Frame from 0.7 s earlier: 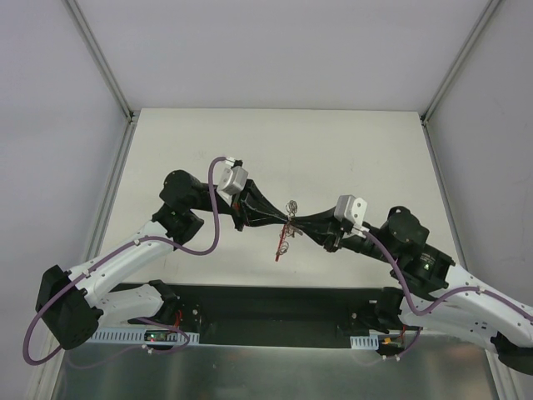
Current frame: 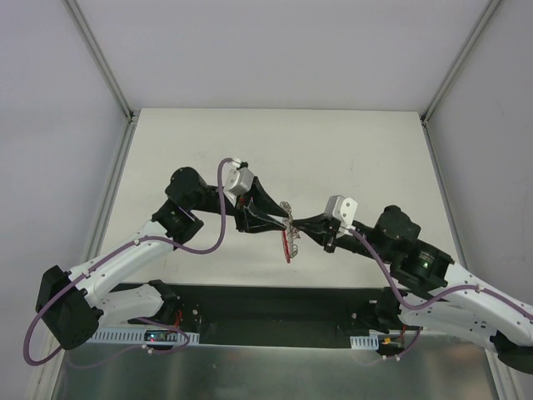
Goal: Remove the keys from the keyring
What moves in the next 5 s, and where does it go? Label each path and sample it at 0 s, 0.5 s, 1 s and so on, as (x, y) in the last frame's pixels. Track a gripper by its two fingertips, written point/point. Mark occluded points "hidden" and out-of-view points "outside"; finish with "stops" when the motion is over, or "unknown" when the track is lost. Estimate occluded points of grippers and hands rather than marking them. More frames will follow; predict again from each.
metal keyring holder with red handle: (288, 233) (288, 233) (287, 232) (283, 228) (283, 224) (287, 225) (282, 218) (252, 207) (212, 199) (189, 194) (188, 190)
key with red tag: (295, 230) (296, 228) (294, 226) (289, 225) (290, 224) (284, 247) (270, 282) (265, 293) stops
robot's left gripper: (289, 215)/(286, 226) (286, 206)/(285, 219) (283, 208)/(283, 218) (283, 214)/(283, 215) (285, 212)/(285, 213) (287, 209)/(287, 210) (284, 205)/(284, 206) (244, 189)/(245, 190) (197, 180)/(198, 181) (174, 181)/(175, 181) (173, 181)/(175, 181)
robot's right gripper: (293, 222)/(293, 222) (293, 219)/(293, 219) (290, 218)/(290, 218) (286, 217)/(286, 217) (287, 219)/(289, 215) (289, 218)/(290, 216) (298, 213)/(298, 212) (296, 231)/(300, 228) (256, 276)/(265, 269) (259, 295)/(268, 288) (262, 294)/(270, 290)

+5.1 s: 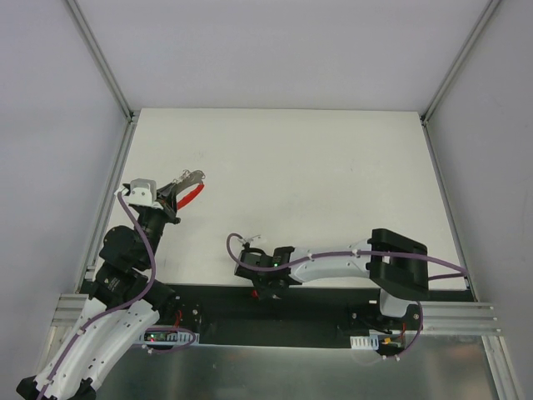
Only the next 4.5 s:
metal keyring holder with red handle: (187, 189) (191, 194) (187, 197) (203, 198) (226, 200) (235, 200) (235, 200) (237, 205) stops
key with red tag: (264, 294) (262, 293) (270, 293) hidden (339, 206) (336, 202) stops
robot's left gripper: (173, 181)/(175, 181) (175, 181)/(176, 181) (176, 181)/(177, 182) (197, 184)/(198, 184) (229, 189)/(230, 189) (231, 189)/(231, 189) (230, 186)/(231, 186) (232, 186)/(238, 186) (226, 154)/(250, 164) (229, 178)/(246, 200)
robot's right gripper: (262, 293)/(270, 289) (262, 293)/(267, 291) (270, 289)/(270, 289) (300, 230)/(300, 230) (347, 205)/(347, 205) (339, 196)/(340, 196) (332, 193)/(359, 195) (334, 202)/(363, 202) (343, 202)/(372, 201) (351, 211)/(379, 209)

